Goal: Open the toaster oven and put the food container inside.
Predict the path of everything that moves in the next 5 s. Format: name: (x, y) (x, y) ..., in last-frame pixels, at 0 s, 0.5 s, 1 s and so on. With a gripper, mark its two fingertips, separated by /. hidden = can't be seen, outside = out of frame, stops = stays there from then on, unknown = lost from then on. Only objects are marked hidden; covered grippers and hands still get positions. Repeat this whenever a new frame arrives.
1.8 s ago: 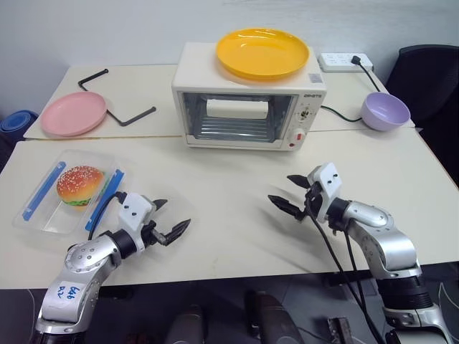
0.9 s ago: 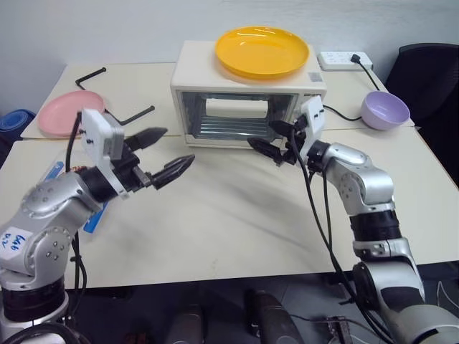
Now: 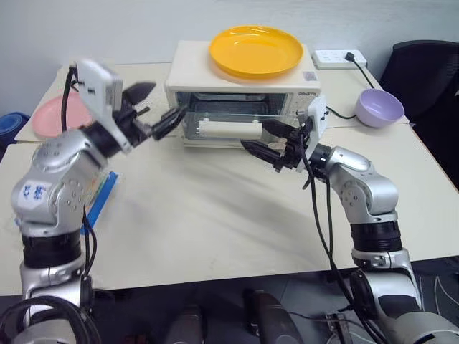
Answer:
glass toaster oven door with white handle: (232, 128) (229, 132) (232, 124) (234, 117) (233, 117) (229, 120) (227, 140) (231, 151) (232, 158) (232, 164) (232, 169)
left gripper: (156, 84)/(188, 107) (184, 93)/(179, 100) (186, 115)/(185, 121) (188, 132)/(189, 136) (164, 112)/(174, 132) (145, 101)/(164, 128) (167, 97)/(170, 102) (183, 131)/(185, 136) (161, 151)/(173, 157) (130, 167)/(153, 174) (89, 198)/(120, 200)
right gripper: (260, 123)/(240, 141) (258, 129)/(237, 148) (273, 150)/(252, 169) (284, 163)/(264, 182) (273, 111)/(249, 126) (255, 120)/(232, 136) (253, 145)/(232, 164) (261, 158)/(242, 179) (263, 158)/(248, 182) (263, 155)/(254, 184) (260, 150)/(256, 183)

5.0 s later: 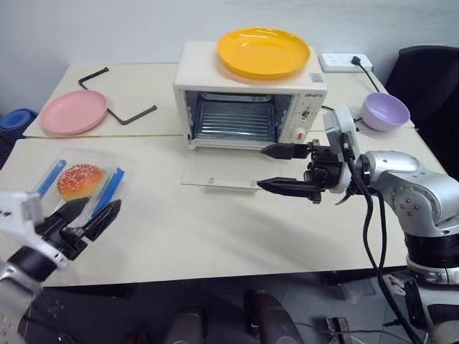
clear food container with blue latches: (68, 192) (68, 192) (74, 195) (80, 197) (119, 176) (188, 162) (221, 163) (221, 164) (224, 163) (227, 148) (236, 120)
toy sesame hamburger: (80, 185) (80, 185) (85, 188) (90, 191) (132, 174) (197, 163) (229, 166) (229, 167) (232, 166) (235, 151) (245, 120)
left gripper: (89, 198)/(120, 200) (27, 206)/(31, 216) (37, 211)/(38, 220) (48, 216)/(46, 224) (86, 177)/(82, 183) (154, 146)/(151, 154) (197, 136)/(196, 142) (181, 112)/(187, 116) (177, 160)/(181, 164) (194, 170)/(195, 173) (205, 126)/(206, 130)
right gripper: (260, 150)/(256, 183) (245, 149)/(243, 182) (248, 149)/(243, 182) (252, 150)/(244, 182) (270, 155)/(260, 184) (289, 158)/(274, 185) (300, 161)/(283, 184) (291, 164)/(278, 185) (261, 186)/(256, 195) (246, 185)/(244, 188) (249, 145)/(247, 148)

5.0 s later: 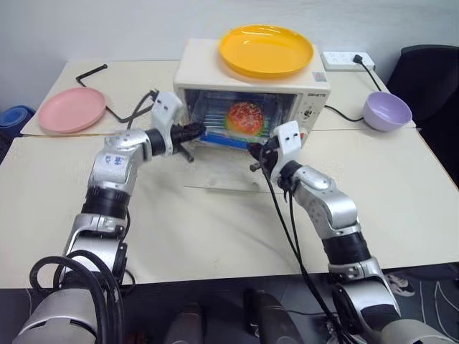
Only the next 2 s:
glass toaster oven door with white handle: (232, 169) (232, 169) (232, 169) (235, 149) (237, 125)
left gripper: (205, 126)/(206, 130) (170, 133)/(172, 136) (148, 131)/(158, 155) (137, 129)/(151, 161) (126, 126)/(142, 159)
right gripper: (249, 145)/(247, 148) (269, 161)/(267, 163) (267, 188)/(265, 191) (275, 165)/(272, 168) (320, 132)/(309, 147)

